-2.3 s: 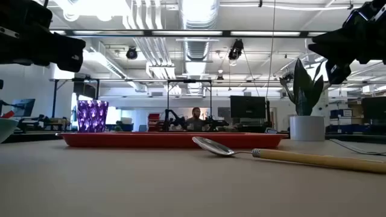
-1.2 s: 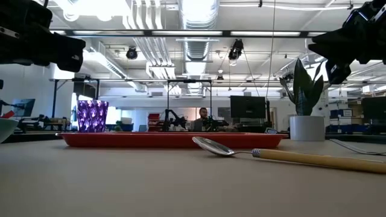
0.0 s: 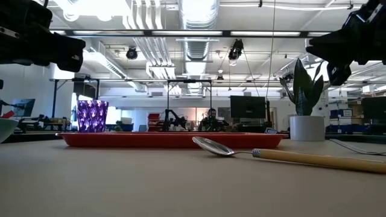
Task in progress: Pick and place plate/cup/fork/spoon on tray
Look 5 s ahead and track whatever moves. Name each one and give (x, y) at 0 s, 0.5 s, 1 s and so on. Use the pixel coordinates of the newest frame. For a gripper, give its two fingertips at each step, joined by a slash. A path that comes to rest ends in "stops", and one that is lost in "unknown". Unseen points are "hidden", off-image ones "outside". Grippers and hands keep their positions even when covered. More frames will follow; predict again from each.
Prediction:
right gripper: (309, 42)/(306, 49) (310, 26)/(307, 34) (311, 16)/(308, 25) (313, 9)/(309, 18) (314, 5)/(310, 15) outside (341, 0)/(330, 5) (358, 49)/(336, 24) (375, 90)/(367, 73) (385, 121)/(385, 110) (385, 138)/(385, 130)

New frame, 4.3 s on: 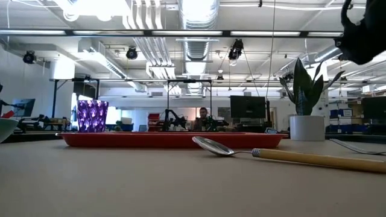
metal fork with pinkish handle: (363, 149) (363, 149) (363, 149) (366, 149) (332, 131) (250, 78) (252, 111) (247, 129) (241, 136) (244, 137) (247, 138)
right gripper: (385, 115)/(385, 102) (385, 131)/(385, 122) (385, 147)/(385, 142) (385, 156)/(385, 153) (356, 134)/(358, 133) (240, 75)/(249, 76) (245, 111)/(251, 111) (242, 130)/(249, 130) (236, 137)/(242, 137) (239, 138)/(245, 138) (242, 138)/(248, 138)

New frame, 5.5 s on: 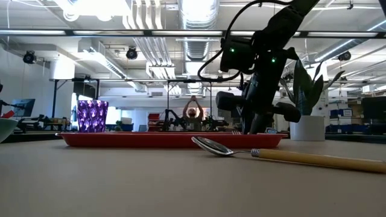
right gripper: (244, 138)/(250, 138) (237, 130)/(245, 131) (221, 96)/(227, 98) (216, 50)/(225, 58) (227, 43)/(240, 57) (238, 66)/(253, 78) (248, 85)/(264, 96) (252, 112)/(267, 118) (256, 138)/(270, 141) (259, 152)/(272, 152) (258, 157)/(272, 154)

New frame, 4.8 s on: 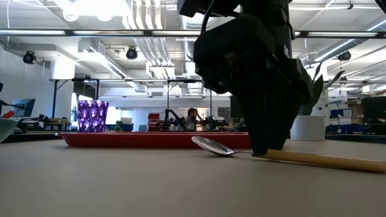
spoon with yellow handle: (289, 156) (289, 156) (255, 138) (198, 107) (191, 62) (200, 89) (207, 113) (217, 116) (221, 123) (225, 130) (229, 137)
right gripper: (259, 156)/(273, 154) (257, 157)/(271, 155) (228, 138)/(241, 135) (181, 104)/(194, 102) (184, 61)/(192, 60) (194, 89)/(200, 89) (201, 113)/(207, 112) (211, 116)/(218, 115) (215, 123)/(221, 122) (220, 130)/(225, 130) (224, 137)/(228, 137)

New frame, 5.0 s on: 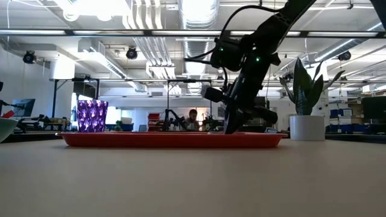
purple textured cup: (92, 118) (92, 118) (92, 118) (92, 118) (92, 118) (92, 118) (92, 118) (88, 117) (106, 89) (126, 84) (133, 103)
left gripper: outside outside (31, 13)/(25, 10) (60, 33)/(60, 30) (84, 61)/(91, 59) (85, 79)/(89, 78) (88, 100)/(91, 99) (87, 108)/(89, 107) (106, 81)/(107, 79) (126, 76)/(126, 74) (134, 95)/(135, 94)
right gripper: (224, 137)/(228, 137) (199, 83)/(204, 86) (174, 28)/(181, 34) outside outside outside outside outside outside outside outside

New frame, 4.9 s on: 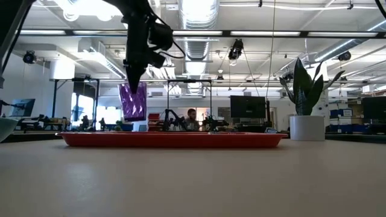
purple textured cup: (133, 102) (134, 108) (132, 113) (130, 116) stops
left gripper: (134, 94)/(135, 92) (134, 101)/(136, 99) (132, 105)/(134, 103) (130, 108)/(132, 106) (130, 107)/(132, 105) (131, 102)/(133, 100) (132, 97)/(134, 96) (103, 78)/(109, 75) (67, 55)/(78, 50) (27, 46)/(46, 37) (8, 73)/(26, 65)

